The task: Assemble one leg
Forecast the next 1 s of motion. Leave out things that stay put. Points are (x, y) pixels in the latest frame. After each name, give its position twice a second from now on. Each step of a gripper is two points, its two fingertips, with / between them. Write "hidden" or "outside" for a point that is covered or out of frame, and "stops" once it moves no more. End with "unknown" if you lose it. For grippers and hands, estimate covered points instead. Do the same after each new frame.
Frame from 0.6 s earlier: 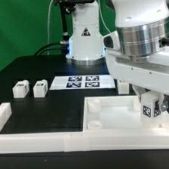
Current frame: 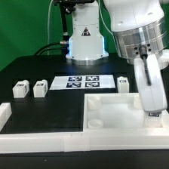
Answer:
white square tabletop: (125, 112) (123, 114) (122, 114)
robot gripper: (155, 113)/(149, 101) (153, 115)/(148, 102) (160, 110)/(149, 94)

